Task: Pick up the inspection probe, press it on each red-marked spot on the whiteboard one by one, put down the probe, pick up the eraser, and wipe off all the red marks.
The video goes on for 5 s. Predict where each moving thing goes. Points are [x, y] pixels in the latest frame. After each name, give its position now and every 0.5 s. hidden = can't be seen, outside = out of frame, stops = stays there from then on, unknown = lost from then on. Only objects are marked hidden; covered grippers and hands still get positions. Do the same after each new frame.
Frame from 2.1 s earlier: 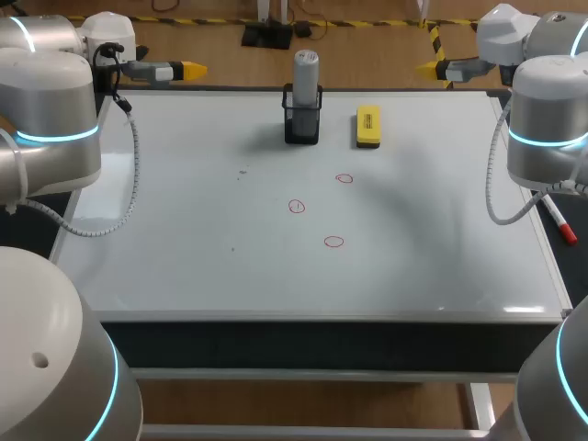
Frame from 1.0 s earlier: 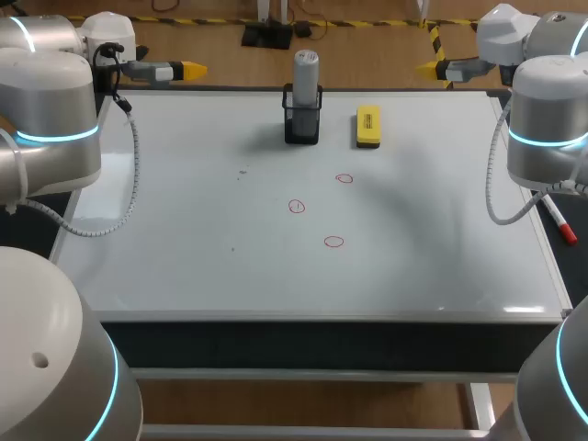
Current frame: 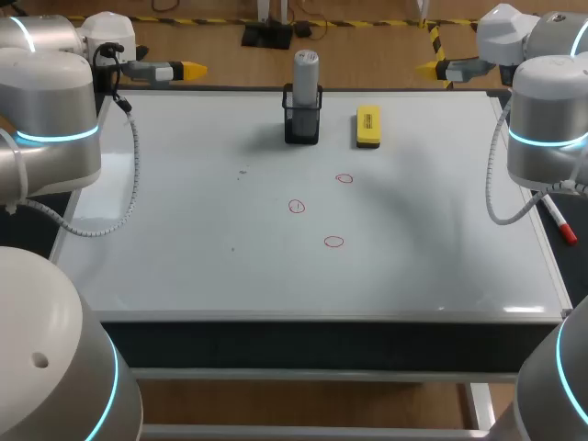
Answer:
grey cylindrical probe: [305, 94] [305, 94] [305, 94] [305, 94] [305, 94] [305, 94] [304, 88] [303, 78] [301, 67] [295, 47] [257, 46]
robot's left gripper: [173, 58] [180, 59] [213, 56] [254, 56] [295, 61] [315, 68] [318, 69] [316, 69] [315, 45] [313, 24] [271, 22]

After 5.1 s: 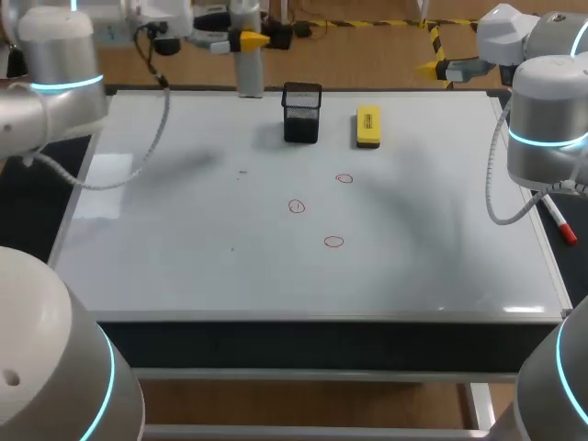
grey cylindrical probe: [247, 47] [208, 76] [191, 96] [181, 111] stops
robot's left gripper: [262, 23] [220, 53] [195, 80] [189, 87] stops
robot's right gripper: [446, 49] [446, 49] [446, 49] [446, 49] [440, 51] [406, 52] [385, 64] [380, 66] [376, 77] [375, 94] [368, 111]

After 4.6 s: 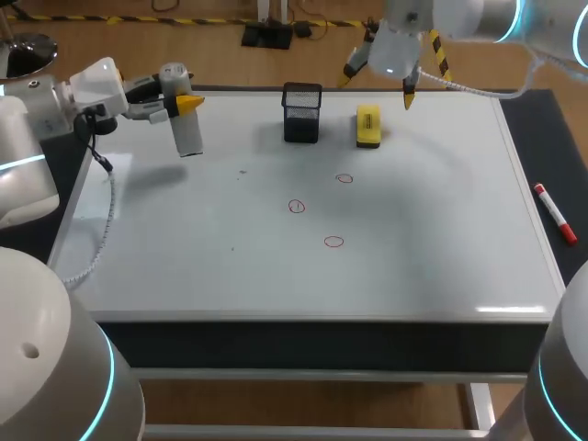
grey cylindrical probe: [182, 109] [182, 109] [182, 109] [182, 109] [182, 109] [182, 109] [182, 109] [182, 109] [189, 110] [237, 115] [272, 131]
yellow whiteboard eraser: [368, 127] [368, 127] [368, 127] [369, 126] [373, 115] [398, 98] [435, 97] [456, 103] stops
robot's left gripper: [189, 86] [189, 86] [189, 86] [189, 86] [189, 86] [189, 86] [189, 86] [189, 86] [190, 86] [246, 89] [297, 107]
robot's right gripper: [374, 98] [368, 113] [371, 121] [373, 121] [373, 111] [397, 89] [439, 90] [464, 100] stops

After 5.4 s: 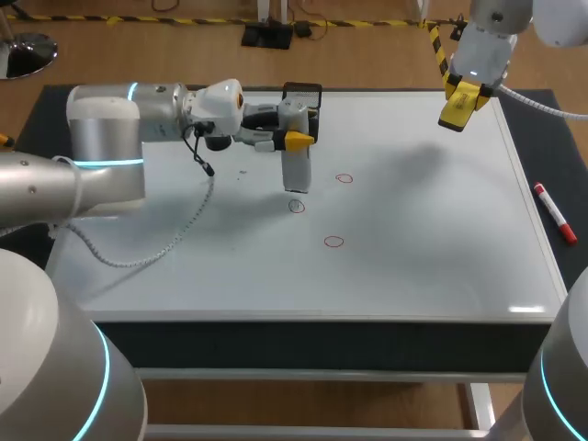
grey cylindrical probe: [295, 146] [294, 155] [292, 163] [292, 167] [292, 168] [293, 167] [274, 150] [223, 122] [176, 111] [163, 108] [163, 107]
yellow whiteboard eraser: [460, 106] [460, 106] [460, 106] [460, 106] [460, 106] [460, 106] [460, 106] [460, 106] [460, 106] [460, 106] [444, 124]
robot's left gripper: [308, 123] [306, 133] [304, 142] [304, 145] [306, 147] [306, 147] [295, 132] [234, 96] [181, 86] [172, 83] [172, 83]
robot's right gripper: [465, 101] [465, 101] [465, 101] [465, 101] [465, 101] [465, 101] [465, 101] [465, 101] [465, 101] [465, 101] [450, 110]

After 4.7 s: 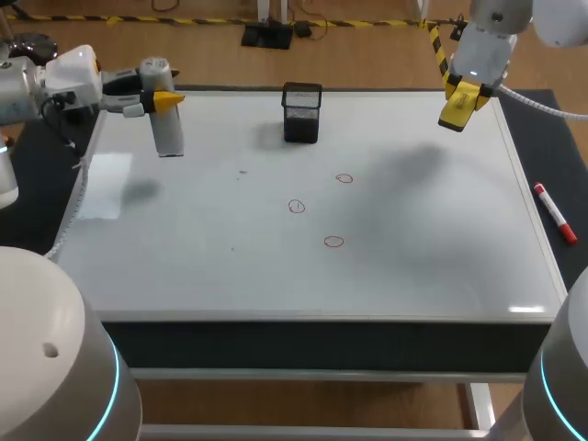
yellow whiteboard eraser: [460, 106] [433, 136] [390, 186] [343, 202] [301, 203] [285, 203] [287, 205] [299, 198] [303, 188] [306, 176] [288, 206]
robot's right gripper: [465, 101] [436, 126] [391, 174] [344, 193] [298, 193] [281, 196] [287, 197] [296, 191] [311, 185] [307, 167] [286, 190]

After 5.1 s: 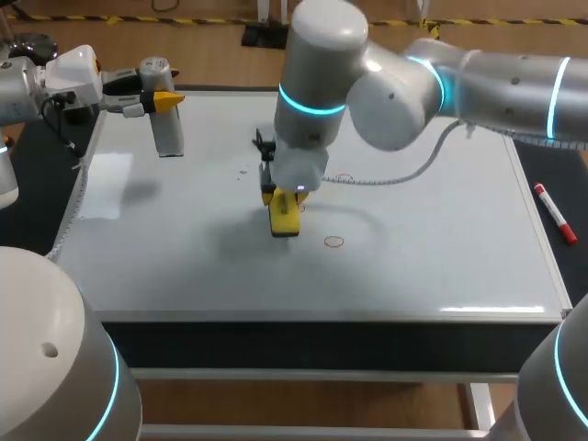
yellow whiteboard eraser: [284, 211] [284, 218] [291, 216] [308, 208] [310, 202] [311, 164] [362, 138] [416, 119] [448, 118] [460, 117] [460, 117]
robot's right gripper: [283, 199] [279, 209] [289, 207] [307, 200] [310, 193] [310, 156] [360, 131] [417, 113] [452, 113] [463, 111] [463, 111]

